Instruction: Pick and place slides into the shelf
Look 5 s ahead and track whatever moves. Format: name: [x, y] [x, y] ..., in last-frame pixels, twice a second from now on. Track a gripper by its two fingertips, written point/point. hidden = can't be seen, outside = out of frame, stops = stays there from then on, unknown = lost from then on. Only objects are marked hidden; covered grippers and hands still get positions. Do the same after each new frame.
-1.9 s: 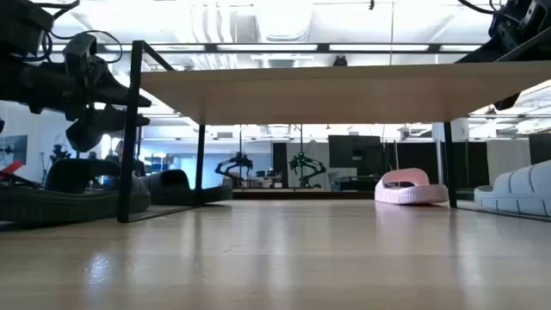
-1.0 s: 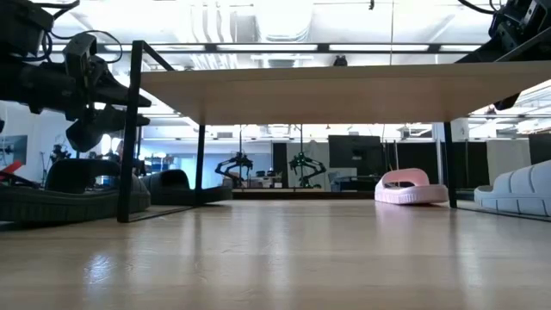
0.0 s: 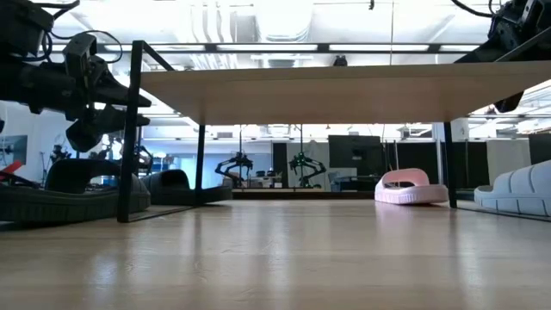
robot's right gripper: [450, 69]/[449, 76] outside outside outside [406, 9]/[410, 16] [390, 63]/[398, 62] [393, 104]/[399, 96] [400, 141]/[401, 132] [398, 162]/[396, 152] [407, 181]/[402, 172] [401, 182]/[399, 175]

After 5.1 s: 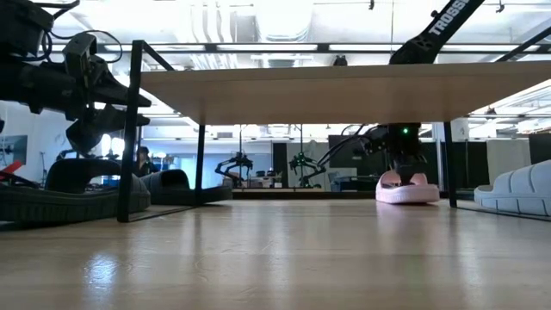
pink slide sandal: [407, 187] [389, 162] [365, 66] [348, 15] [336, 2] hidden hidden hidden [453, 113] [457, 148] [461, 183]
robot's right gripper: [402, 183]/[401, 179] [385, 158]/[385, 158] [356, 63]/[356, 63] [353, 14]/[353, 14] outside outside outside [422, 90]/[422, 90] [428, 143]/[431, 138] [518, 136]/[498, 132] outside

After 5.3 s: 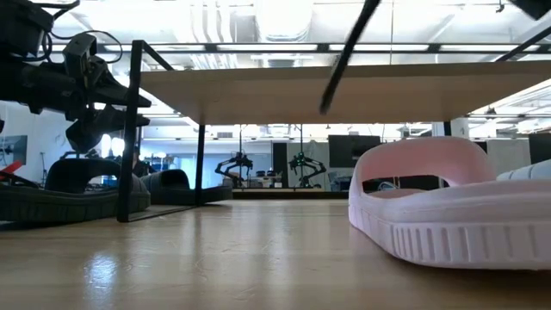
pink slide sandal: [527, 190] [527, 190] [527, 190] [527, 190] [531, 189] [537, 170] [536, 129] [533, 102] [527, 124] [530, 153] [532, 174]
robot's right gripper: outside outside outside outside outside outside outside outside outside [542, 138]/[541, 138] outside/[549, 156]

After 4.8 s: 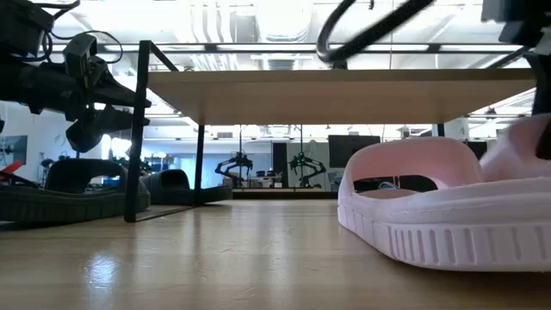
pink slide sandal: [456, 206] [456, 206] [456, 206] [456, 206] [456, 206] [456, 206] [456, 206] [456, 208] [455, 211] [436, 201] [428, 196]
pink slide sandal: [532, 171] [532, 179] [532, 179] [532, 179] [532, 181] [530, 189] [530, 189] [530, 189] [529, 189] [522, 190] [520, 190]
robot's right gripper: outside/[541, 154] outside outside outside outside outside outside outside outside [476, 158]/[476, 159] [441, 98]/[441, 99]

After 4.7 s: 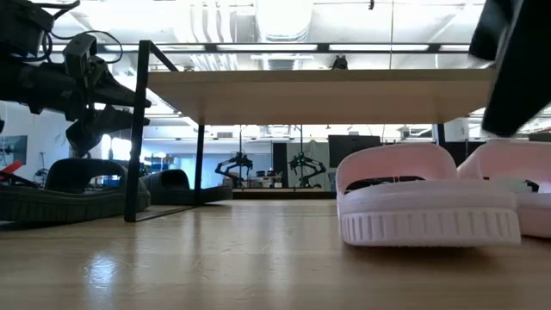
robot's left gripper: [147, 124]/[149, 110] [147, 124]/[149, 110] [147, 124]/[149, 110] [147, 124]/[149, 110] [147, 124]/[149, 110] [148, 118]/[150, 104] [149, 52]/[146, 32] [138, 27]/[138, 8] outside [171, 34]/[174, 35] [124, 44]/[121, 45]
robot's right gripper: [509, 122]/[509, 122] [345, 83]/[345, 83] [300, 119]/[301, 120] [356, 118]/[356, 119] [377, 64]/[377, 65] outside outside outside [377, 3]/[377, 3] [376, 1]/[376, 1] [376, 5]/[376, 6]

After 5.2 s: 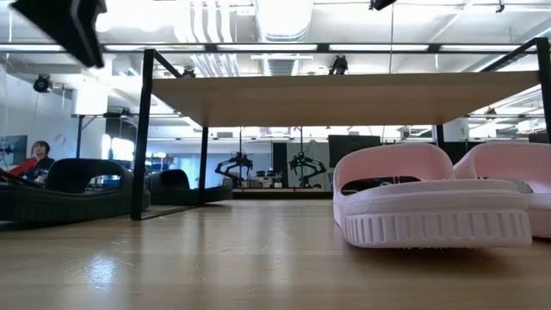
black slide sandal: [71, 193] [71, 193] [71, 193] [71, 193] [75, 193] [81, 191] [89, 188] [80, 141] [97, 62] [159, 15] [205, 5]
robot's left gripper: [102, 63]/[94, 63] [80, 87]/[76, 85] [78, 130]/[72, 131] [86, 147]/[81, 154] [94, 158]/[92, 166] [105, 159]/[104, 168] [120, 165]/[119, 170] [108, 136]/[108, 136] [113, 71]/[113, 71] outside outside
robot's right gripper: [376, 9]/[376, 9] [375, 14]/[375, 14] [375, 15]/[375, 15] [375, 15]/[375, 15] [375, 15]/[375, 15] [375, 15]/[375, 15] [375, 16]/[375, 16] [375, 17]/[376, 17] [375, 17]/[376, 17] [376, 19]/[376, 19] [389, 26]/[389, 27]

